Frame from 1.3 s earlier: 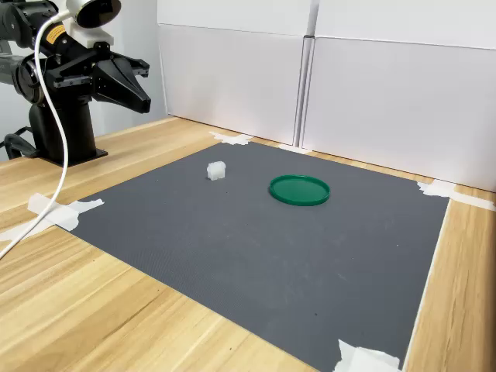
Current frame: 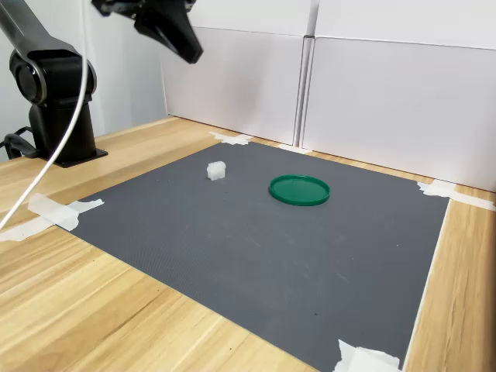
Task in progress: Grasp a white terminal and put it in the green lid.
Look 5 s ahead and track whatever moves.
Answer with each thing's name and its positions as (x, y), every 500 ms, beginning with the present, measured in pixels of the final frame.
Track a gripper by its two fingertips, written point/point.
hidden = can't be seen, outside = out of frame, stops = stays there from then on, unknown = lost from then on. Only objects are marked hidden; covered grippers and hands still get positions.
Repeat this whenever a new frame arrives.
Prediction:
gripper: (204, 60)/(204, 60) (229, 69)/(229, 69) (237, 73)/(239, 73) (234, 86)/(257, 86) (231, 121)/(258, 128) (224, 148)/(250, 158) (225, 157)/(251, 167) (225, 133)/(252, 139) (207, 123)/(234, 128) (194, 144)/(220, 151) (198, 164)/(223, 175)

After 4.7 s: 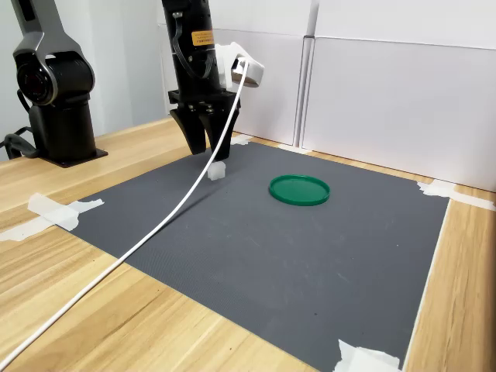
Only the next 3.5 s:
white terminal: (216, 170) (215, 170) hidden hidden hidden hidden hidden (295, 180)
gripper: (198, 150)/(224, 157) (201, 168)/(225, 179) (219, 165)/(223, 167) (281, 82)/(285, 83) (297, 152)/(302, 154) (291, 180)/(297, 184) (312, 126)/(341, 129) outside

